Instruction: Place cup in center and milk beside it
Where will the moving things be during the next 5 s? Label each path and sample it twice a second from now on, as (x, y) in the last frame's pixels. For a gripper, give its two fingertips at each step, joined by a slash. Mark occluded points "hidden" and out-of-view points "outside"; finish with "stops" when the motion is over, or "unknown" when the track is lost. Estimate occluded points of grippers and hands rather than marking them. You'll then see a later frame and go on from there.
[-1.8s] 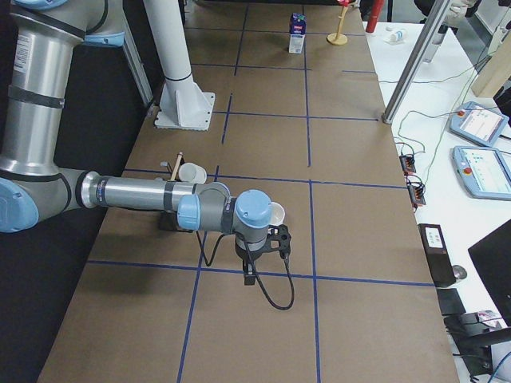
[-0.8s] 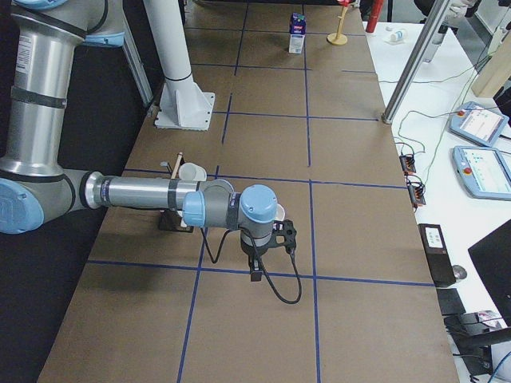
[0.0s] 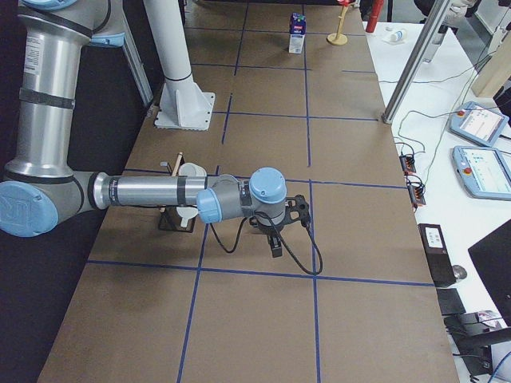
white mug with dark handle: (270, 219) (270, 219) (270, 219) (270, 219) (271, 219) (290, 182) (295, 153) (294, 130) (293, 113) stops
robot's right gripper: (271, 222)/(277, 248) (278, 206)/(282, 229) (277, 213)/(281, 235) (274, 217)/(278, 238) (276, 226)/(277, 229) (294, 194)/(294, 196) (301, 144)/(301, 145) (298, 117)/(297, 118) (293, 118)/(293, 119) (294, 116)/(294, 119) (303, 103)/(302, 116)

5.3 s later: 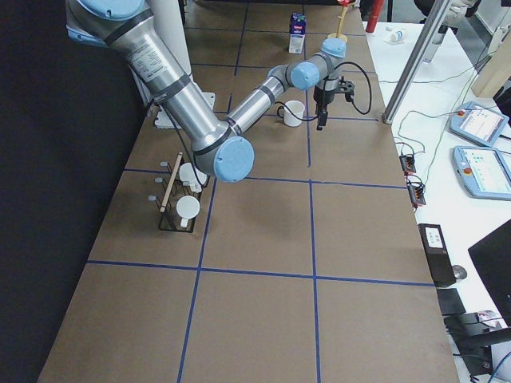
blue and white milk carton: (297, 34) (297, 34) (297, 34) (297, 34) (297, 34) (297, 34) (298, 33) (302, 33) (303, 39) (300, 70) (297, 81)
robot's left gripper: outside outside outside (297, 3)/(295, 9) (299, 12)/(298, 19) (298, 17)/(297, 23) (299, 19)/(298, 25) (302, 20)/(302, 24) (310, 25)/(309, 29) (303, 60)/(304, 64) (301, 73)/(302, 77)
robot's right gripper: (316, 113)/(317, 128) (319, 167)/(327, 187) (285, 212)/(292, 237) (279, 216)/(286, 242) stops

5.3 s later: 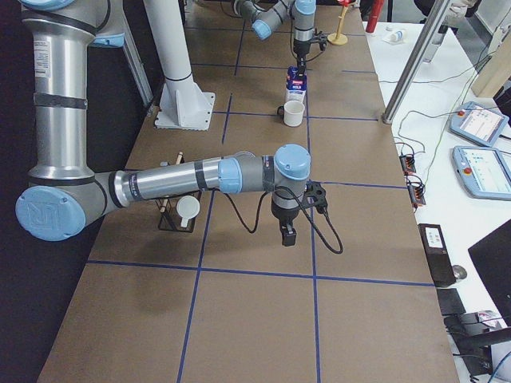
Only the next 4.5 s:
robot's left gripper: (299, 76)/(299, 80) (297, 75)/(298, 82) (295, 55)/(294, 65) (304, 17)/(299, 26) outside outside outside stops
robot's right gripper: (279, 217)/(285, 243) (279, 218)/(285, 243) (278, 218)/(285, 244) (277, 223)/(283, 248) (265, 237)/(268, 264) (262, 241)/(264, 269) stops

